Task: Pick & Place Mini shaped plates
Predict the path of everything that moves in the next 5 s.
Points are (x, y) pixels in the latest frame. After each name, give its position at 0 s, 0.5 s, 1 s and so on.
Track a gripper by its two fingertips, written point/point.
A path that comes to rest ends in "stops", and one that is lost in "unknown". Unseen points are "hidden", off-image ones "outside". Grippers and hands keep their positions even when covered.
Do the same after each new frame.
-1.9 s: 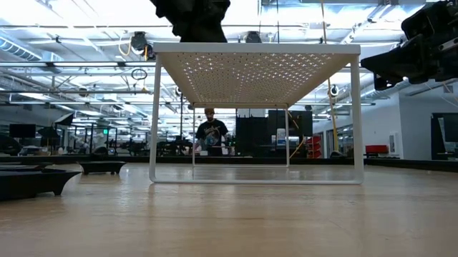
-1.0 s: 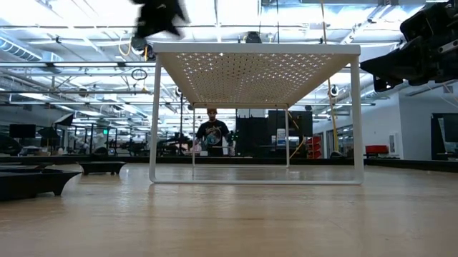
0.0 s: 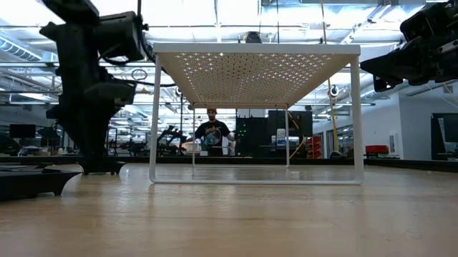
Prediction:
black footed mini plate: (102, 168) (102, 168) (102, 168) (119, 146) (173, 46) (229, 26) (240, 41) hidden hidden hidden hidden
robot's left gripper: (91, 158)/(101, 156) (92, 168)/(100, 166) (92, 168)/(96, 167) (108, 137)/(108, 137) (165, 44)/(165, 44) (222, 29)/(222, 29) (224, 44)/(224, 43) (224, 47)/(226, 42) (147, 52)/(150, 50) (47, 116)/(66, 115) outside

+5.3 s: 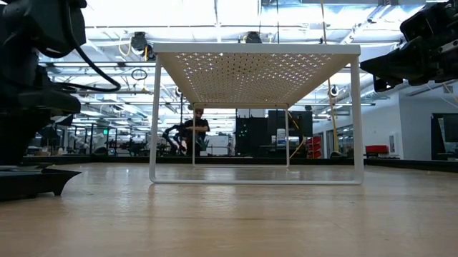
black footed mini plate: (21, 169) (44, 167) (107, 106) (175, 26) (205, 15) (221, 28) (237, 42) (239, 45) (240, 47) stops
robot's left gripper: outside/(5, 176) (18, 169)/(20, 169) (94, 106)/(95, 105) (168, 28)/(169, 27) (223, 14)/(223, 14) (226, 46)/(227, 44) (226, 45)/(226, 44) (213, 43)/(217, 33) (105, 84)/(114, 81) outside/(3, 132) outside

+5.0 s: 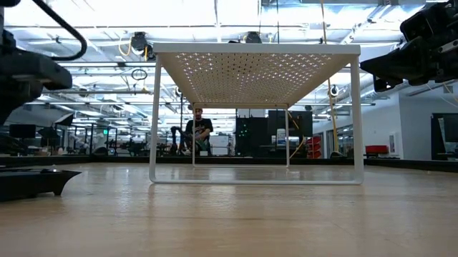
black angular mini plate: (7, 174) (7, 174) (27, 168) hidden hidden hidden (227, 34) (230, 44) stops
robot's left gripper: outside outside outside (75, 106)/(75, 105) (130, 15)/(130, 15) outside (228, 30)/(228, 30) (219, 25)/(220, 14) (201, 37)/(204, 25) (217, 68)/(223, 62) (225, 61)/(230, 55)

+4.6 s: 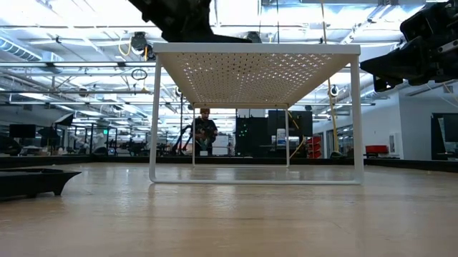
black angular mini plate: (230, 43) (227, 45) (230, 44) (234, 44) (240, 43) (242, 40) (220, 24) stops
black footed mini plate: (30, 183) (30, 183) (30, 183) (30, 183) (30, 183) (30, 183) (30, 183) (30, 183) (28, 174) (27, 170) (25, 177)
white perforated metal shelf: (256, 113) (256, 113) (256, 113) (256, 113) (256, 113) (252, 112) (225, 107) stops
robot's left gripper: (221, 64)/(226, 58) (225, 63)/(230, 58) (226, 63)/(230, 56) (234, 67)/(238, 60) (239, 60)/(243, 53) (179, 74)/(183, 62) (180, 55)/(184, 45) (139, 23)/(142, 10) (35, 137)/(44, 129) (2, 183)/(12, 178) outside

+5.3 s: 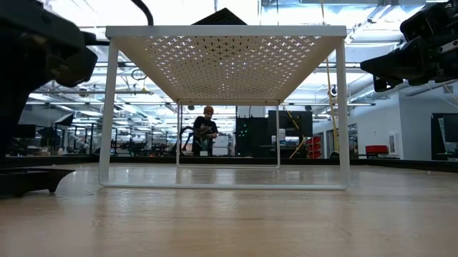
black angular mini plate: (220, 24) (220, 24) (220, 24) (220, 24) (220, 24) (223, 25) (228, 27) stops
black footed mini plate: (24, 182) (24, 182) (17, 183) hidden hidden hidden (195, 7) (212, 9) hidden hidden hidden
robot's left gripper: outside outside outside outside (31, 32)/(31, 32) outside (197, 20)/(197, 20) (213, 23)/(213, 22) (216, 30)/(216, 21) outside (115, 54)/(112, 49)

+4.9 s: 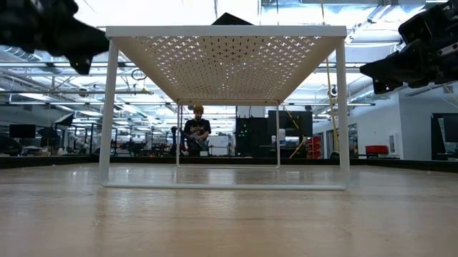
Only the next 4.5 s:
robot's left gripper: (116, 43)/(113, 37) (114, 65)/(111, 60) stops

